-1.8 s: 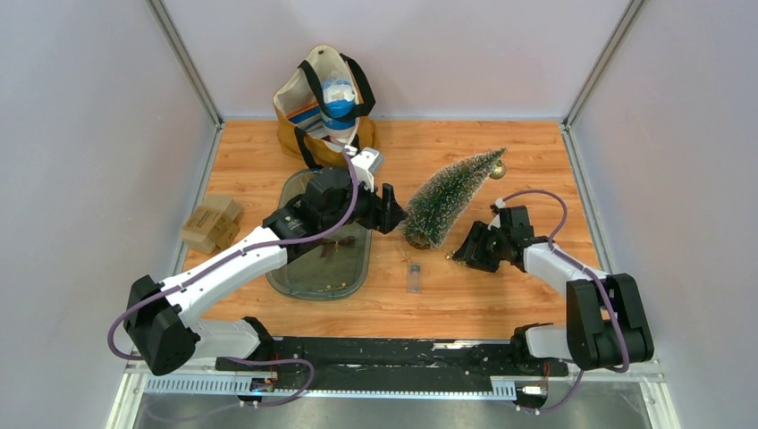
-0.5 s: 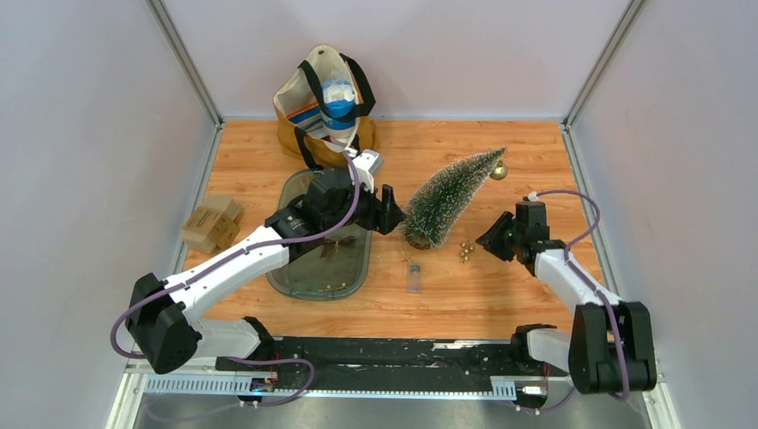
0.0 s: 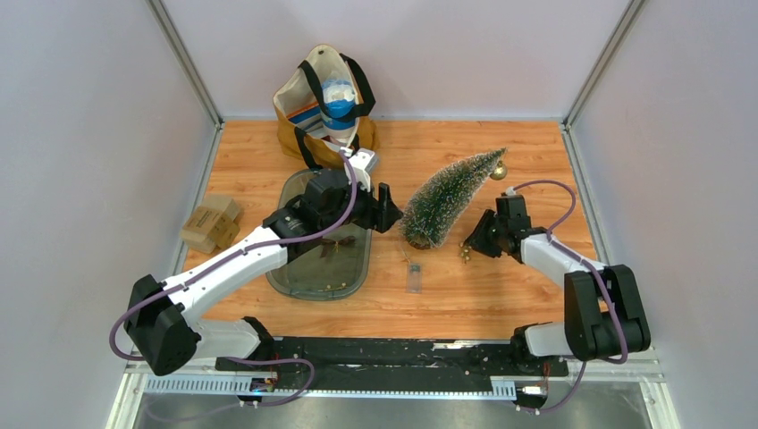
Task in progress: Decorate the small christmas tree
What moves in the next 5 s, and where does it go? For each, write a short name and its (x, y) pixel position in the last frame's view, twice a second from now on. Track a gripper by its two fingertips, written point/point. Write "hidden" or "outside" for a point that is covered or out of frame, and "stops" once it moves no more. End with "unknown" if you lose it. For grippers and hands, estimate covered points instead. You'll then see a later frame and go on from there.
gold berry sprig: (467, 251) (467, 251) (467, 251) (467, 251) (467, 251) (469, 251) (482, 245) (499, 236) (500, 214) (483, 204) (473, 203)
robot's left gripper: (381, 204)/(402, 213) (377, 205)/(399, 213) (376, 205)/(398, 213) (374, 206)/(396, 214) (373, 206)/(395, 214) (373, 206)/(395, 214) (373, 207)/(395, 215) (374, 207)/(396, 215) (388, 192)/(408, 201) (400, 196)/(417, 205) (413, 199)/(429, 209)
robot's right gripper: (466, 240)/(473, 244) (466, 235)/(476, 240) (460, 233)/(469, 237) (461, 232)/(470, 235) (464, 236)/(471, 237) (469, 237)/(471, 238) (478, 239)/(478, 239) (507, 225)/(507, 225) (516, 211)/(516, 211) (494, 198)/(494, 198) (486, 198)/(486, 198)

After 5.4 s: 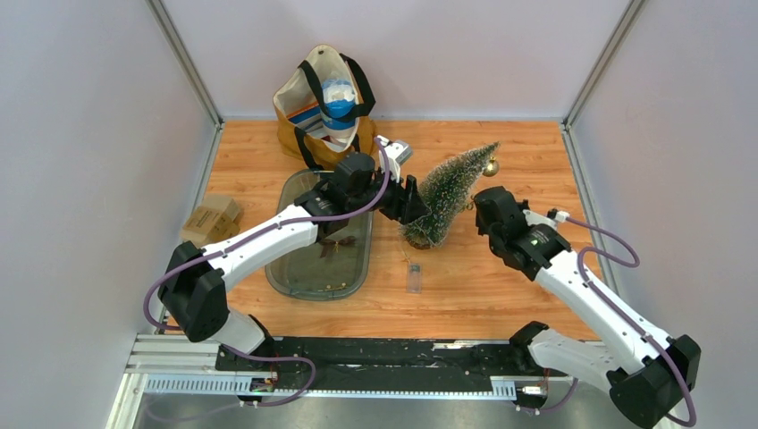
gold berry sprig: (469, 205) (473, 209) (477, 213) (489, 222) (495, 235) (484, 243) (481, 247) (483, 248) (481, 248) (477, 247) (468, 245)
robot's left gripper: (415, 201)/(430, 211) (415, 201)/(431, 211) (416, 201)/(431, 211) (412, 204)/(427, 214) (402, 205)/(418, 216) (438, 240)/(455, 261) (454, 248)/(474, 263) (474, 254)/(488, 265) (482, 262)/(482, 262) (474, 261)/(474, 261) (466, 259)/(466, 259)
robot's right gripper: (482, 198)/(482, 198) (487, 206)/(487, 206) (489, 205)/(489, 205) (508, 215)/(508, 215) (515, 216)/(515, 216) (487, 220)/(487, 220) (487, 224)/(487, 224) (489, 224)/(489, 224) (488, 224)/(488, 224) (492, 229)/(492, 229) (487, 232)/(491, 232)

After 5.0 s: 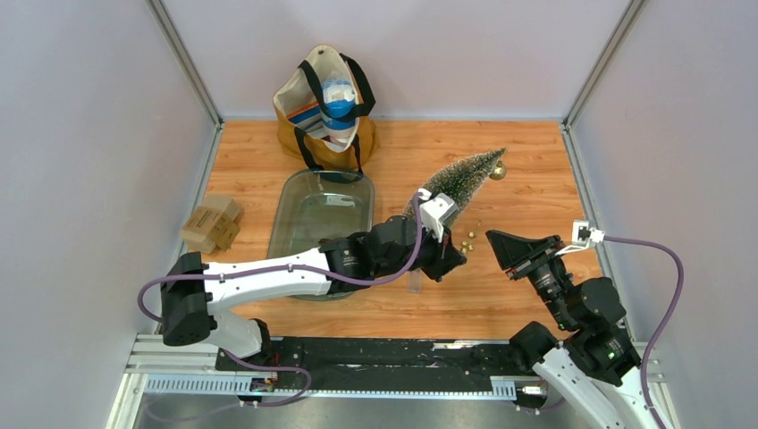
gold berry sprig: (468, 244) (468, 254) (459, 260) (455, 261) (451, 260) (449, 261) (450, 258) (493, 237) (499, 217) (493, 202) (477, 202)
robot's left gripper: (466, 259)/(466, 259) (464, 268)/(464, 268) (454, 273)/(454, 273) (446, 272)/(446, 272) (445, 272)/(445, 272) (444, 272)/(444, 272) (442, 269)/(443, 271) (403, 227)/(423, 249) (387, 194)/(411, 207) (398, 196)/(420, 207) (406, 196)/(426, 207)
robot's right gripper: (488, 232)/(491, 231) (477, 230)/(485, 229) (468, 239)/(476, 238) (466, 245)/(476, 245) (467, 243)/(476, 243) (458, 243)/(461, 243) (460, 242)/(460, 242) (511, 230)/(511, 230) (537, 204)/(537, 204) (510, 194)/(510, 195) (492, 195)/(492, 195)

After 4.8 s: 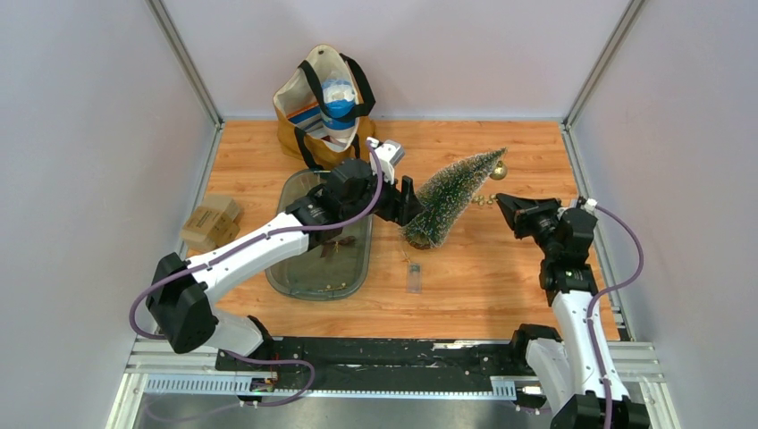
gold berry sprig: (482, 200) (464, 207) (472, 211) (470, 213) (460, 219) stops
gold ball ornament: (497, 172) (490, 161) (499, 169) (494, 152) (491, 171) (502, 176) (495, 180) (496, 174) stops
robot's left gripper: (404, 197)/(425, 207) (409, 200)/(428, 210) (411, 200)/(430, 210) (414, 204)/(432, 214) (416, 207)/(433, 216) (416, 205)/(432, 215) (407, 202)/(426, 213) (384, 203)/(406, 215) (331, 226)/(356, 234) (322, 261)/(341, 268) (331, 269)/(346, 278)
robot's right gripper: (499, 194)/(499, 194) (477, 198)/(477, 198) (494, 205)/(494, 205) (485, 208)/(485, 208) (470, 213)/(470, 214) (482, 204)/(480, 219) (500, 205)/(499, 226) (509, 209)/(517, 231) (508, 226)/(524, 246) (504, 231)/(521, 251) (505, 232)/(522, 251)

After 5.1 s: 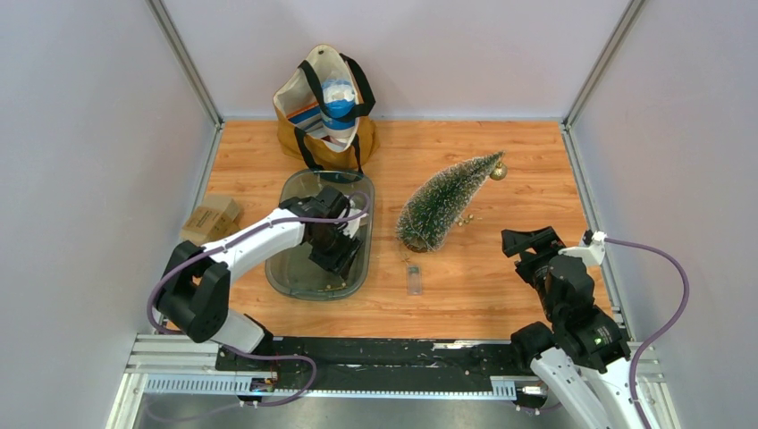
gold berry sprig: (333, 287) (333, 287) (334, 286) (334, 286) (333, 287) (327, 283) (317, 276) (317, 275) (323, 252) (338, 245) (366, 255)
robot's left gripper: (332, 271)/(346, 279) (333, 274)/(346, 282) (335, 278)/(346, 286) (335, 278)/(343, 283) (332, 280)/(347, 287) (330, 281)/(344, 285) (320, 271)/(334, 274) (326, 270)/(331, 271) (330, 240)/(335, 241) (348, 227)/(352, 228) (379, 245)/(382, 247)
robot's right gripper: (505, 232)/(522, 251) (504, 232)/(521, 251) (500, 233)/(518, 252) (500, 233)/(518, 253) (499, 234)/(517, 253) (497, 236)/(515, 255) (496, 235)/(514, 254) (495, 234)/(513, 253) (495, 234)/(513, 253) (497, 235)/(514, 251) (481, 238)/(491, 240)

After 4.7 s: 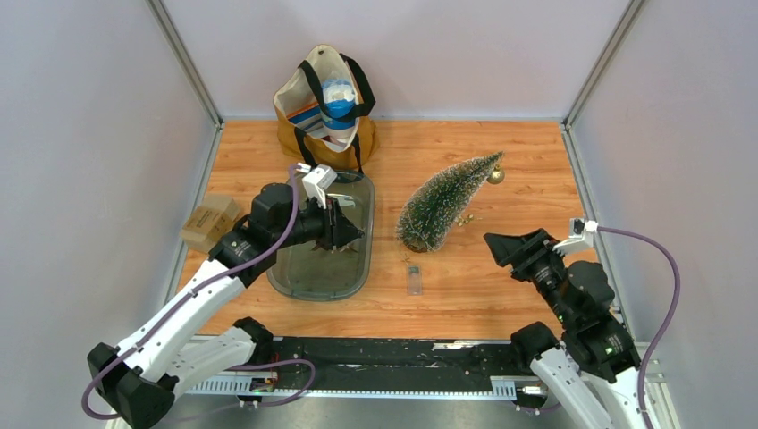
gold berry sprig: (349, 247) (382, 264) (386, 256) (384, 256) (384, 256) (384, 256) (384, 256) (384, 256) (395, 250) (411, 243) (417, 241)
robot's left gripper: (361, 231)/(364, 232) (394, 255)/(397, 257) (396, 247)/(399, 249) (393, 247)/(395, 250) (393, 248)/(395, 250) (393, 247)/(395, 249) (393, 248)/(395, 250) (391, 247)/(397, 253) (372, 232)/(389, 247) (364, 232)/(378, 242) (391, 239)/(395, 250)
robot's right gripper: (487, 235)/(500, 242) (472, 240)/(480, 240) (403, 277)/(418, 268) (402, 240)/(416, 237) (396, 241)/(404, 240) (395, 241)/(401, 241) (394, 242)/(396, 242) (394, 242)/(394, 242) (406, 236)/(406, 236) (428, 229)/(428, 229) (431, 229)/(431, 229)

